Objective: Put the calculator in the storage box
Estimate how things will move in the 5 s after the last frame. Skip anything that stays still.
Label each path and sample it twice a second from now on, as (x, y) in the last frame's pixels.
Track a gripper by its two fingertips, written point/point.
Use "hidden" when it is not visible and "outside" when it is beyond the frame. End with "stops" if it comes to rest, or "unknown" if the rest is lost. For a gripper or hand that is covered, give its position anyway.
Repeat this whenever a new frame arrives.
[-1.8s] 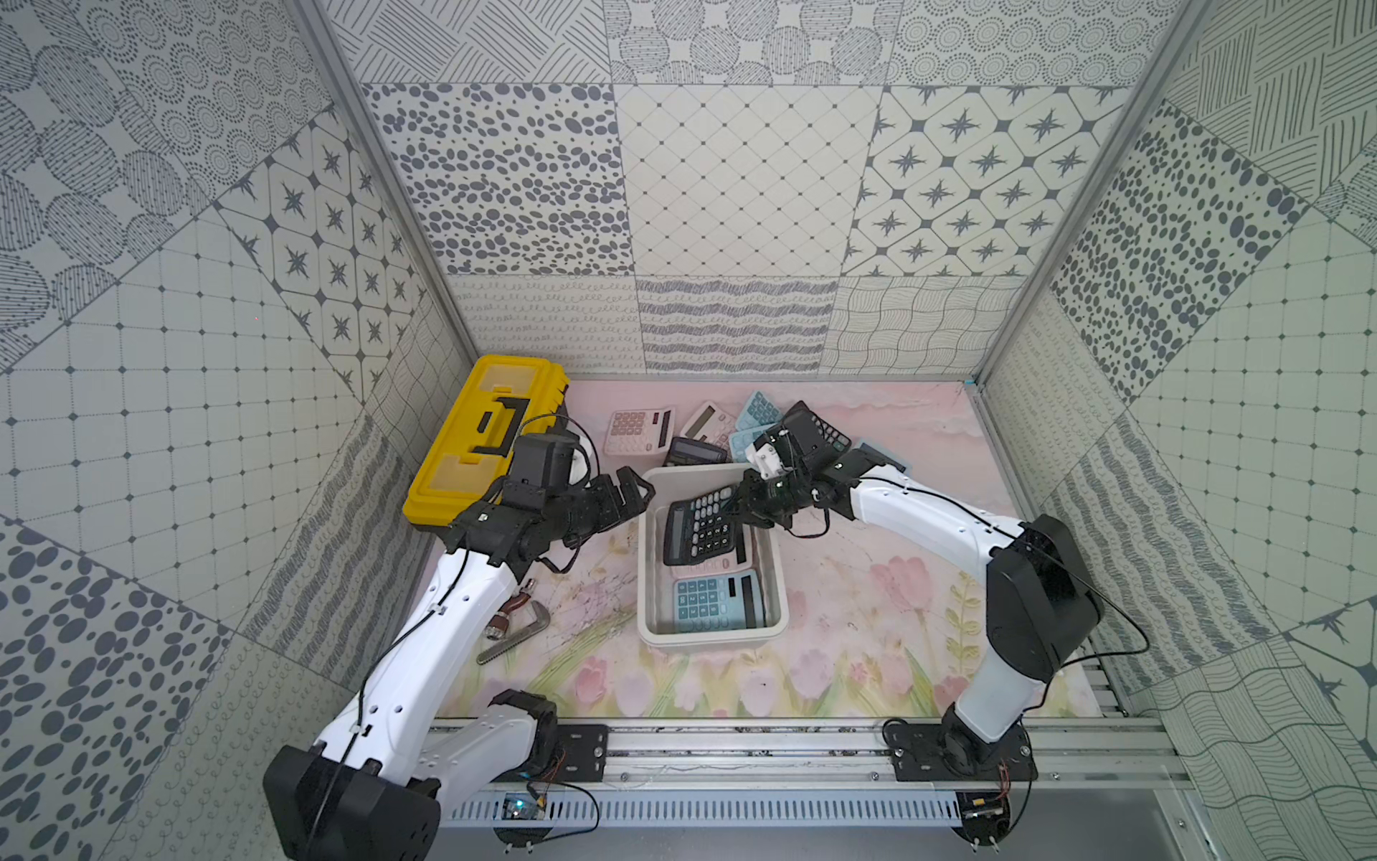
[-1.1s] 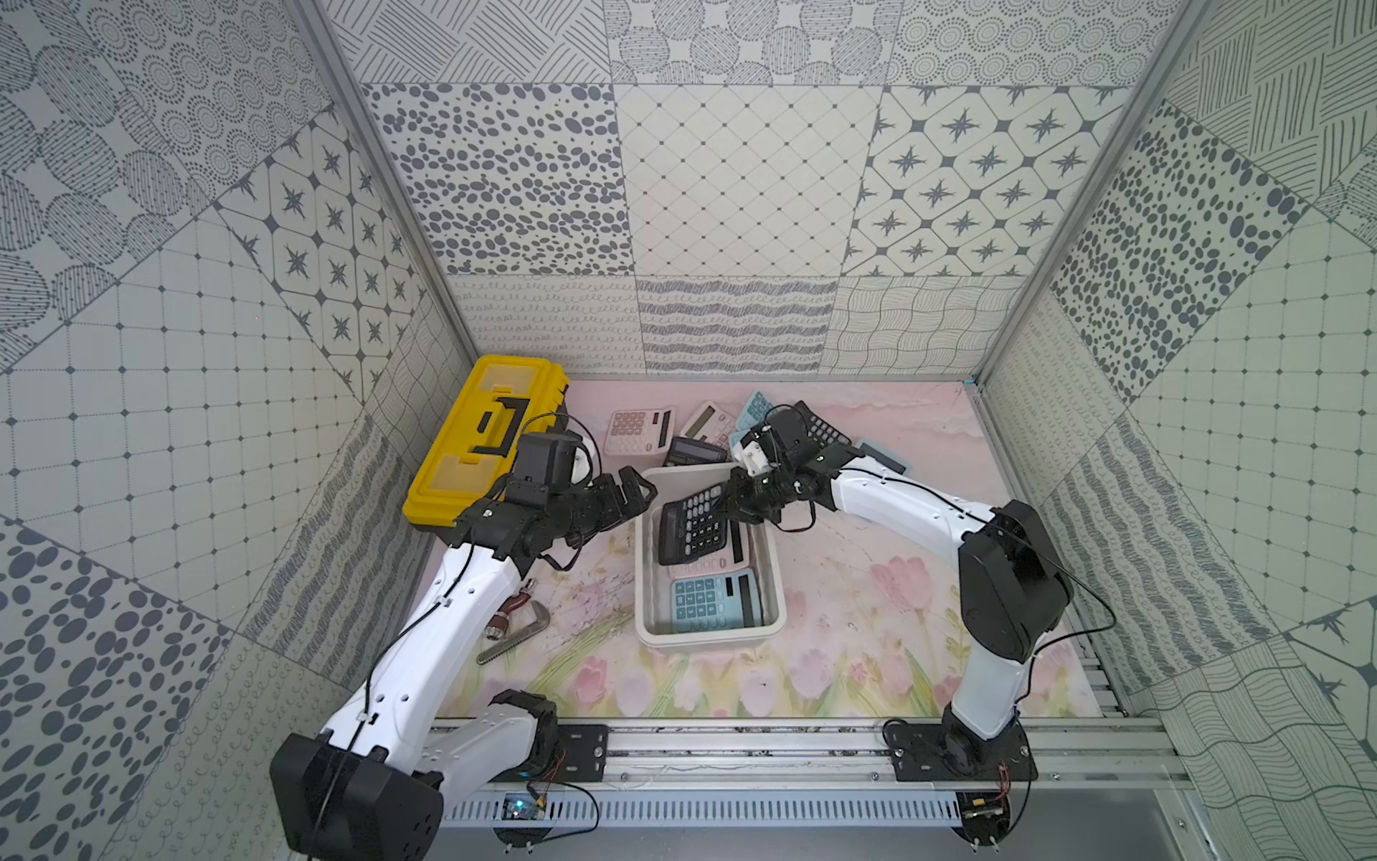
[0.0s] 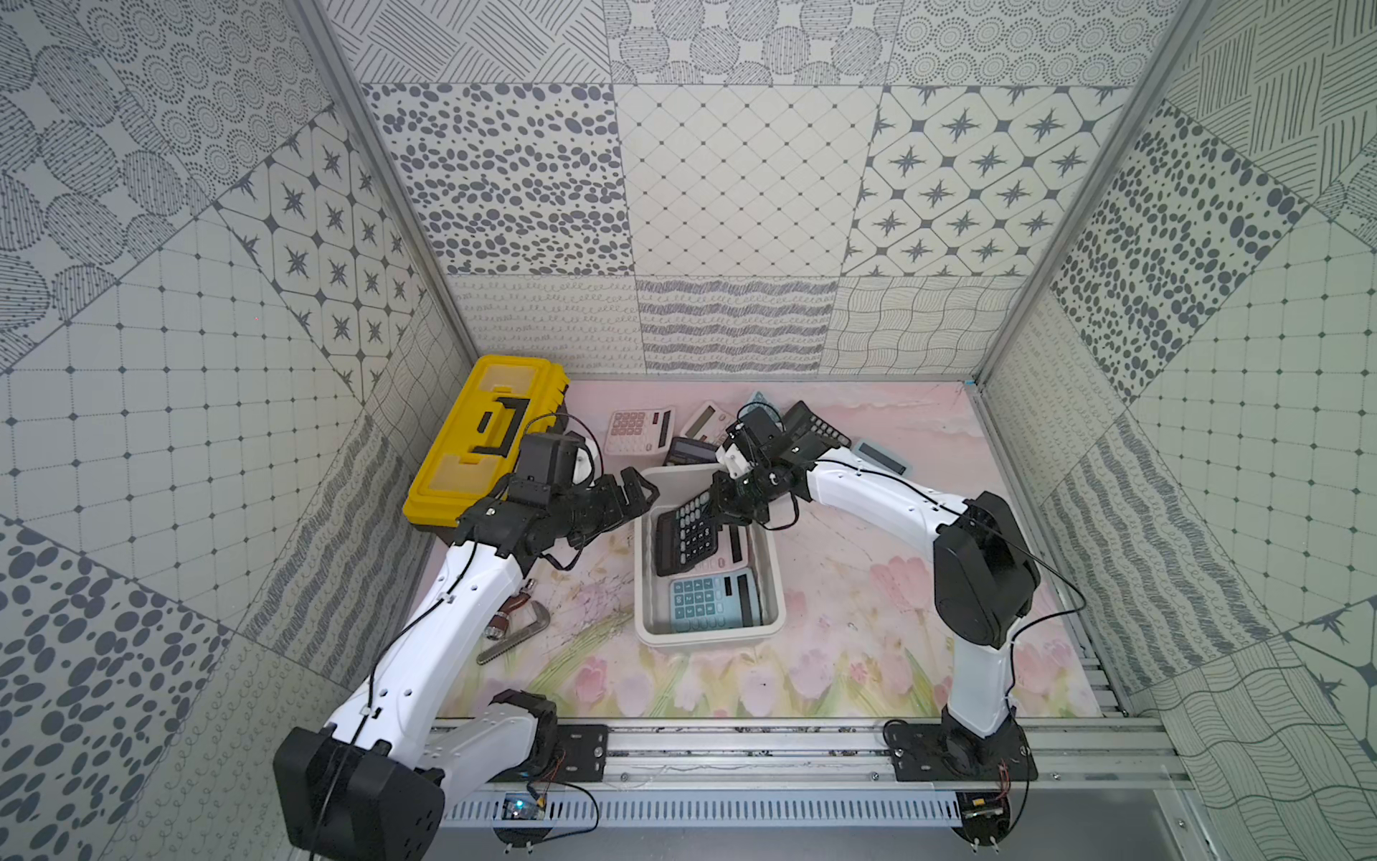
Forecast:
light blue calculator: (764, 461) (764, 461) (764, 461) (764, 461) (764, 461) (765, 464) (765, 468) (766, 471) (769, 479) (771, 485) (773, 490)
robot's left gripper: (612, 517)/(656, 492) (612, 518)/(657, 492) (613, 518)/(657, 492) (619, 491)/(663, 465) (651, 439)/(692, 414) (683, 423)/(720, 398) (716, 437)/(748, 416) (745, 451)/(766, 439) (754, 450)/(770, 441) (752, 454)/(770, 443) (758, 460)/(776, 450)
robot's right gripper: (702, 518)/(709, 520) (700, 514)/(717, 517) (714, 496)/(733, 499) (757, 464)/(784, 473) (822, 452)/(847, 470) (796, 429)/(815, 442) (780, 417)/(796, 426) (764, 432)/(776, 438) (770, 464)/(778, 467) stops

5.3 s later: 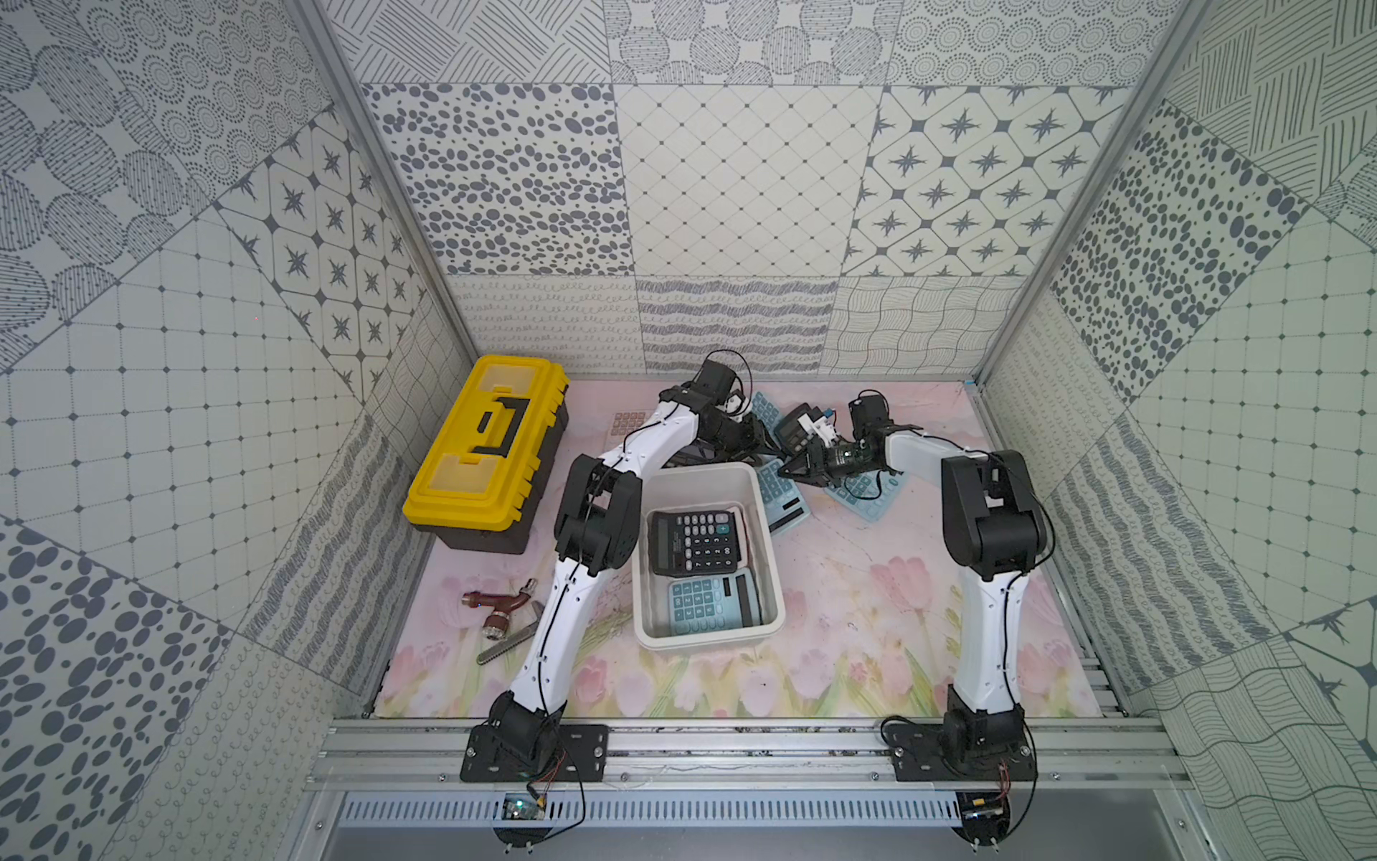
light blue calculator: (775, 493) (803, 482) (825, 460) (815, 441) (794, 422) (783, 424) (781, 424) (768, 414) (762, 450) (762, 484) (751, 511)
robot's left gripper: (765, 463)/(782, 453) (761, 420)/(791, 400) (737, 438)/(771, 406) (742, 481)/(762, 445) (750, 470)/(758, 439) (755, 455)/(757, 444) (755, 452)/(756, 448) (730, 428)/(732, 424) (718, 467)/(721, 464) (717, 494)/(720, 491) (708, 502)/(718, 494)
robot's right gripper: (779, 473)/(782, 476) (818, 451)/(822, 453) (859, 428)/(864, 432) (842, 432)/(845, 437) (833, 413)/(835, 417) (822, 417)/(823, 423) (819, 418)/(824, 430) (824, 414)/(847, 435) (801, 447)/(808, 459) (796, 462)/(798, 468) (785, 474)/(786, 477)

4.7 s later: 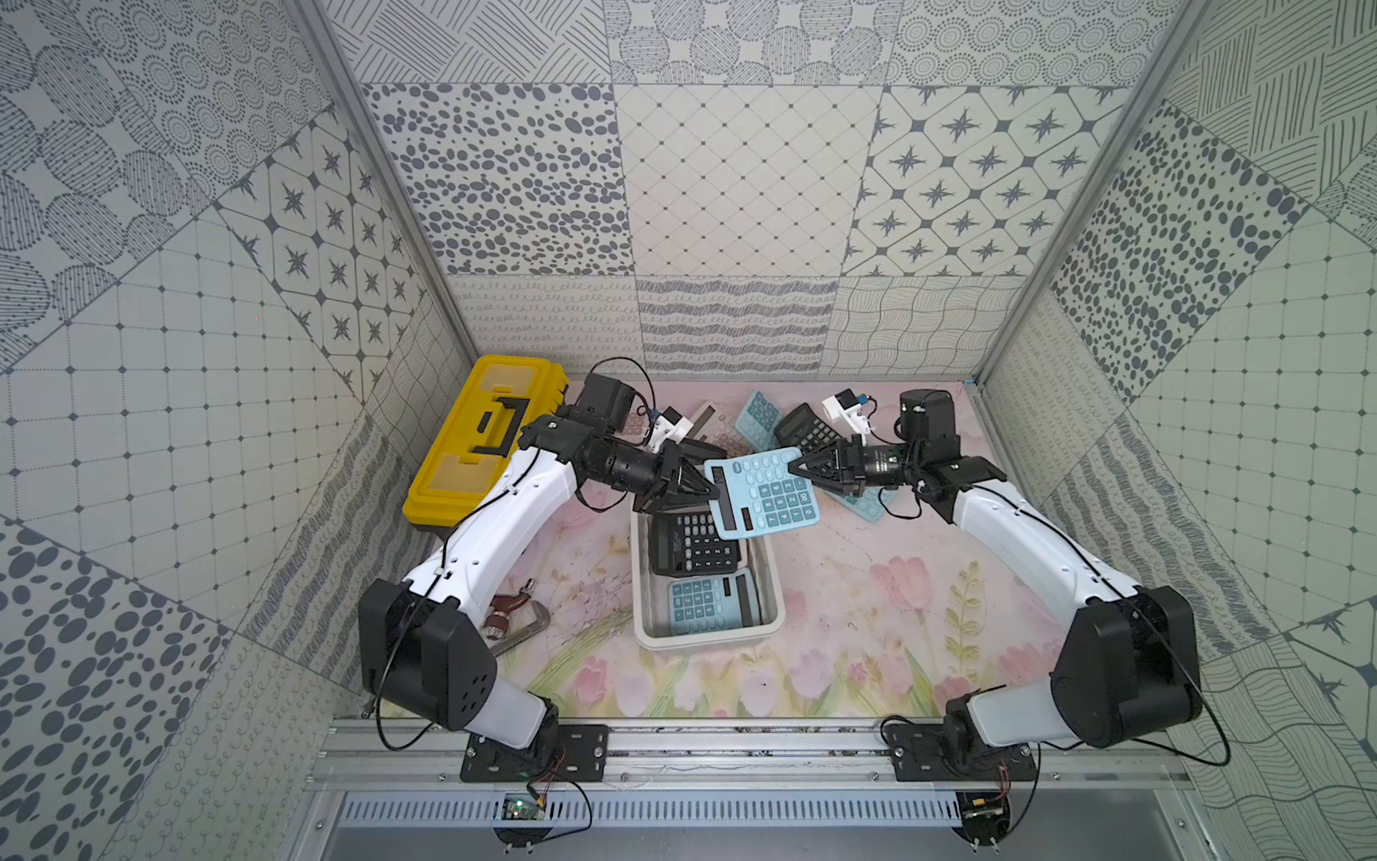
light blue calculator: (762, 493) (743, 523) (725, 553) (714, 578) (704, 592) (699, 597) stops
robot's left gripper: (716, 499)/(719, 496) (689, 501)/(713, 480) (633, 507)/(672, 480) (619, 512)/(660, 484) (620, 519)/(661, 490) (621, 516)/(662, 488) (620, 513)/(661, 485) (619, 488)/(661, 459) (646, 456)/(686, 428) (702, 437)/(743, 413) (721, 440)/(763, 417)
robot's right gripper: (789, 469)/(790, 473) (779, 480)/(781, 483) (748, 522)/(753, 524) (724, 546)/(731, 547) (712, 570)/(720, 572) (702, 575)/(709, 576) (700, 570)/(725, 574) (734, 510)/(779, 522) (828, 451)/(866, 476) (858, 423)/(890, 449) (861, 414)/(885, 436)

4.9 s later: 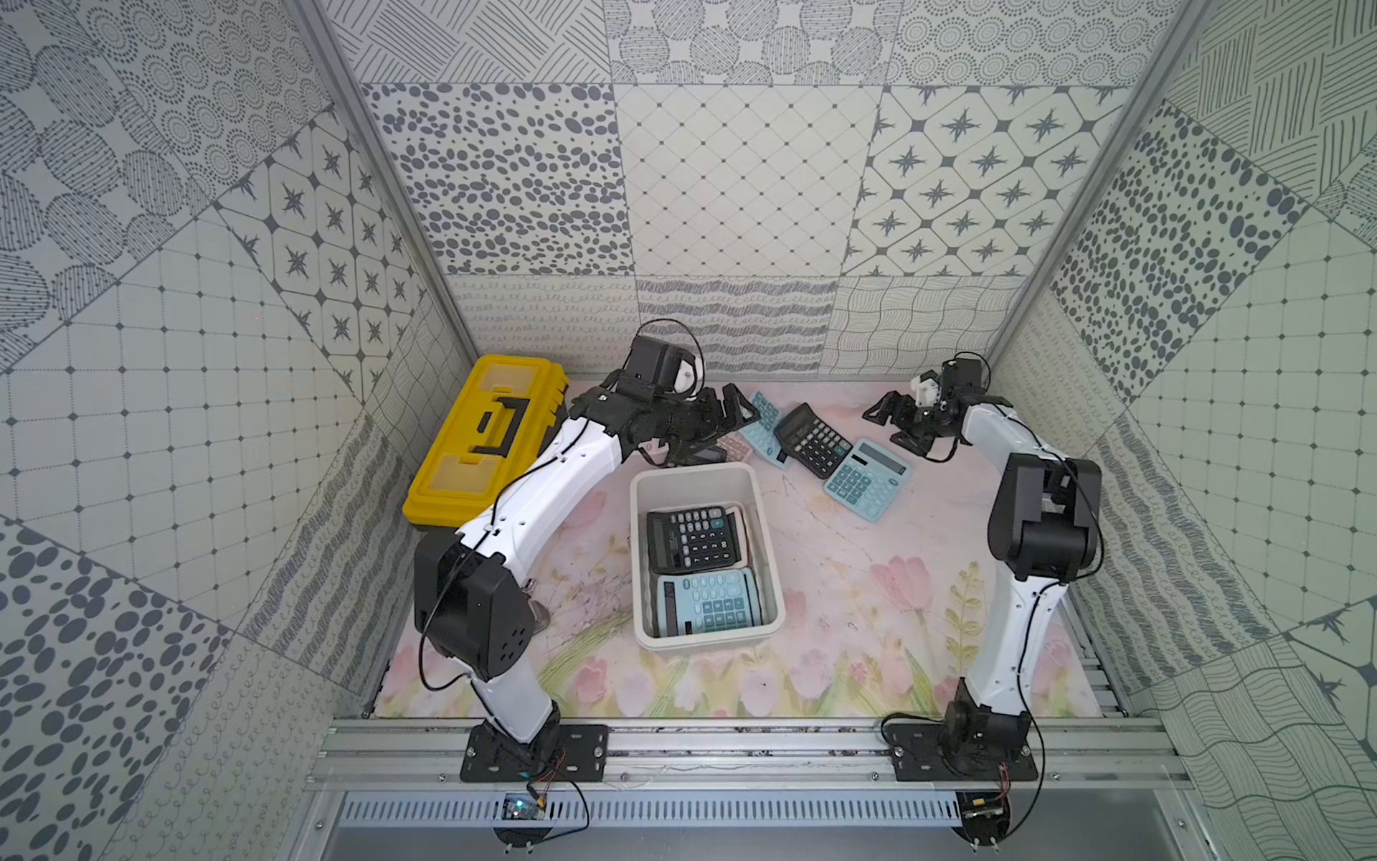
light blue calculator: (867, 480) (853, 498) (842, 513) (845, 519) (848, 525) (851, 531) (855, 539) (857, 542) (865, 541) (859, 537) (848, 557)
robot's left gripper: (718, 440)/(760, 416) (735, 441)/(778, 420) (765, 458)/(811, 441) (817, 504)/(869, 499) (850, 550)/(894, 552) (842, 568)/(874, 571) (818, 573)/(847, 575) (818, 570)/(845, 571) (821, 556)/(845, 556) (824, 543)/(847, 541) (829, 536)/(851, 533)
robot's right gripper: (864, 415)/(890, 437) (855, 444)/(877, 464) (857, 495)/(877, 515) (872, 456)/(891, 476) (856, 454)/(878, 468) (836, 464)/(857, 471) (841, 509)/(862, 515) (859, 542)/(882, 551) (879, 517)/(901, 531) (870, 524)/(889, 539) (853, 573)/(873, 591)

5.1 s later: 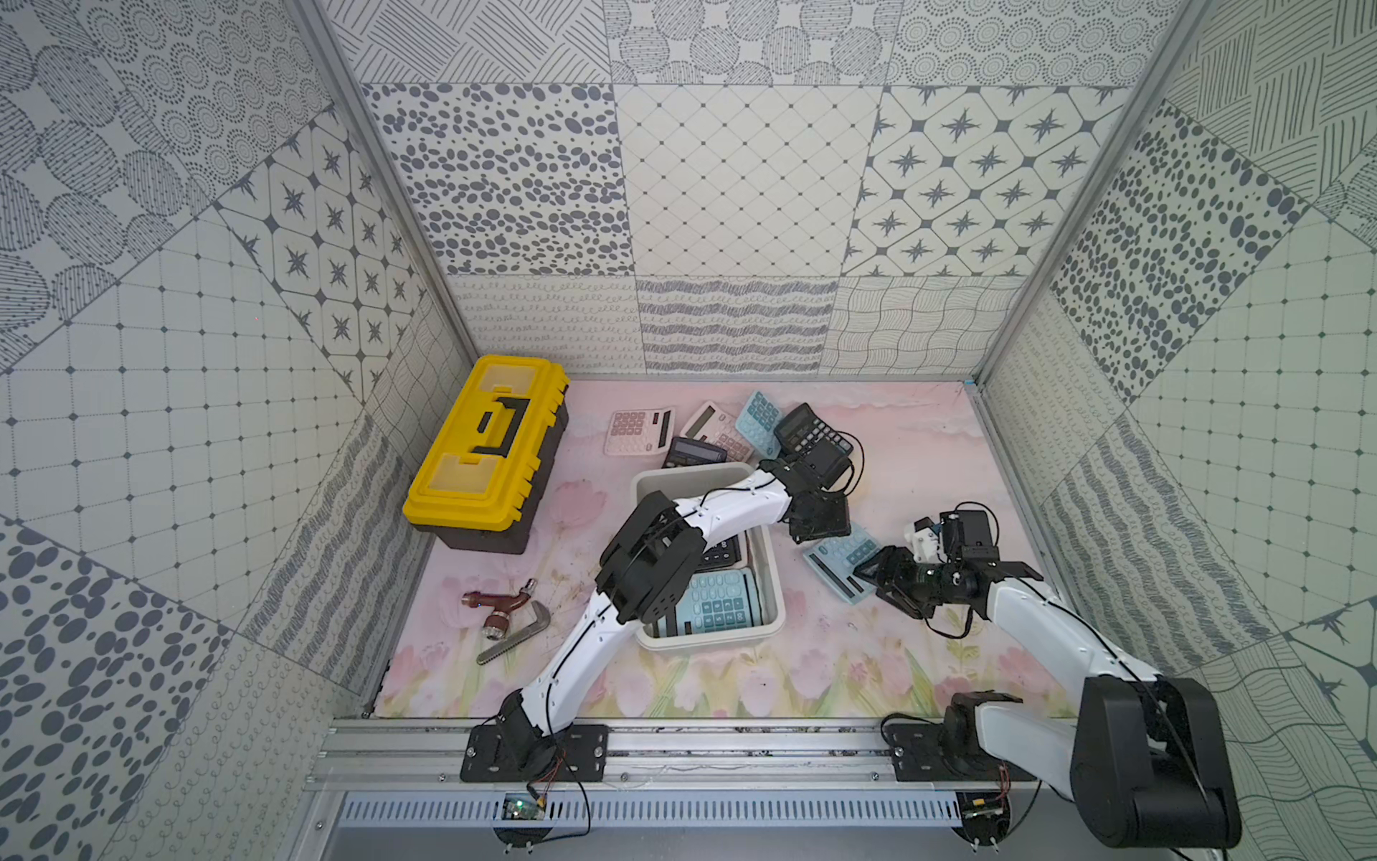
light blue calculator: (846, 564) (850, 562) (852, 562) (856, 560) (861, 556) (868, 543) (879, 503) (837, 482) (823, 470) (844, 439) (864, 435)
robot's left gripper: (830, 535)/(854, 532) (828, 521)/(857, 515) (814, 565)/(848, 557) (816, 585)/(847, 576) (834, 567)/(844, 563) (845, 547)/(851, 545) (851, 505)/(857, 503) (803, 488)/(808, 485) (782, 481)/(785, 477) (815, 457)/(819, 453) (838, 458)/(841, 454)
robot's right gripper: (856, 571)/(878, 592) (874, 541)/(896, 565) (875, 517)/(897, 540) (867, 524)/(890, 545) (866, 541)/(888, 560) (875, 520)/(907, 549) (906, 490)/(934, 523) (901, 470)/(911, 501) (865, 472)/(875, 496) (860, 455)/(868, 474) (860, 453)/(861, 464)

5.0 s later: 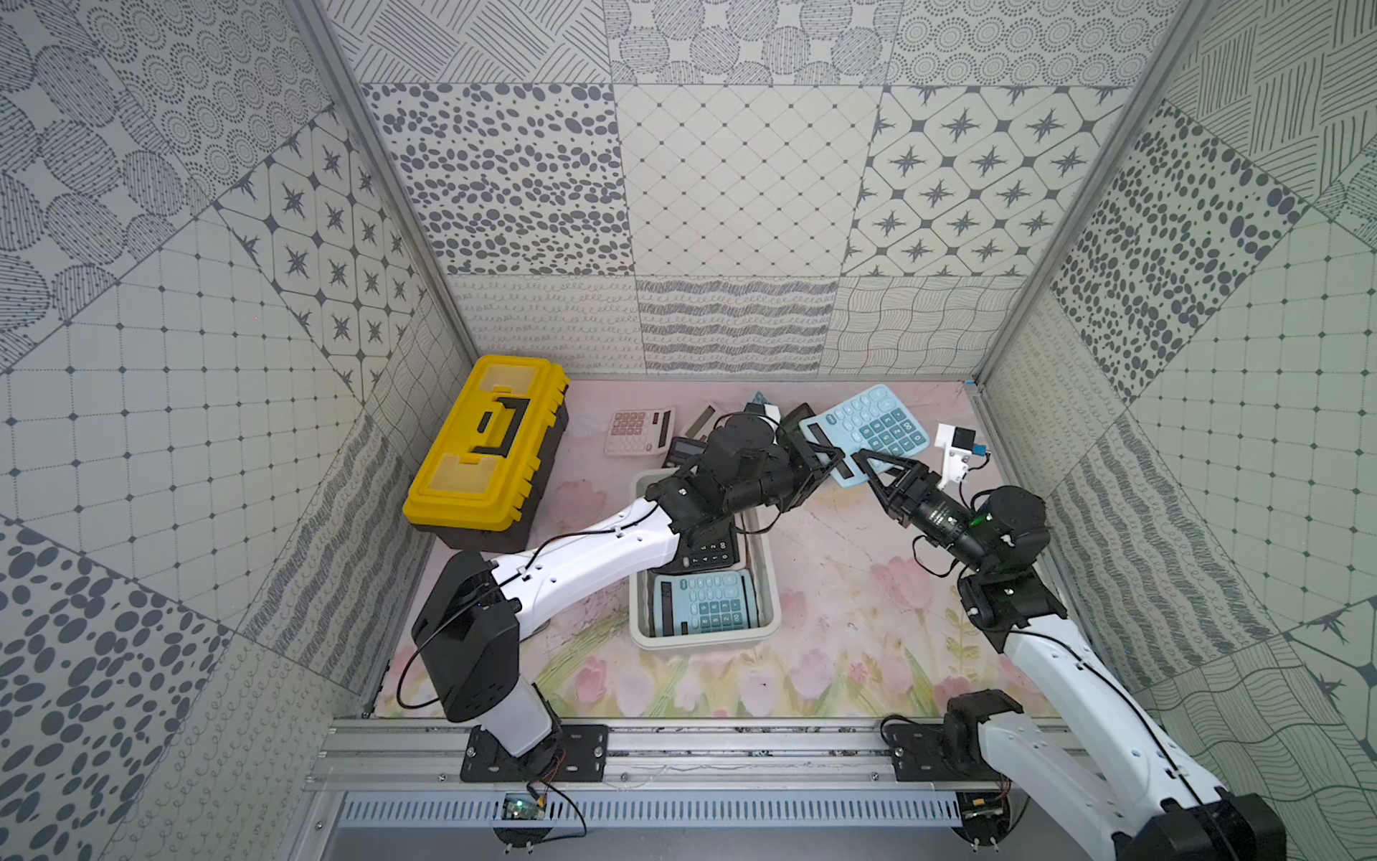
light blue calculator: (865, 435) (867, 433) (866, 438) (836, 454) (808, 472) (805, 478) (809, 484) (794, 472) (778, 458) (762, 446) (752, 442)
robot's left gripper: (839, 458)/(842, 454) (835, 463)/(856, 434) (779, 455)/(812, 419) (761, 433)/(788, 408) (780, 450)/(791, 430) (795, 450)/(798, 443) (797, 451)/(799, 445) (778, 446)/(781, 440) (743, 443)/(746, 438) (723, 429)/(727, 424) (715, 430)/(719, 426)
robot's right gripper: (859, 453)/(860, 463) (857, 456)/(858, 462) (865, 454)/(869, 461) (841, 473)/(842, 480) (821, 491)/(821, 498) (816, 498)/(815, 505) (815, 495)/(814, 506) (817, 480)/(819, 503) (800, 479)/(807, 508) (787, 468)/(789, 489) (765, 473)/(766, 484)

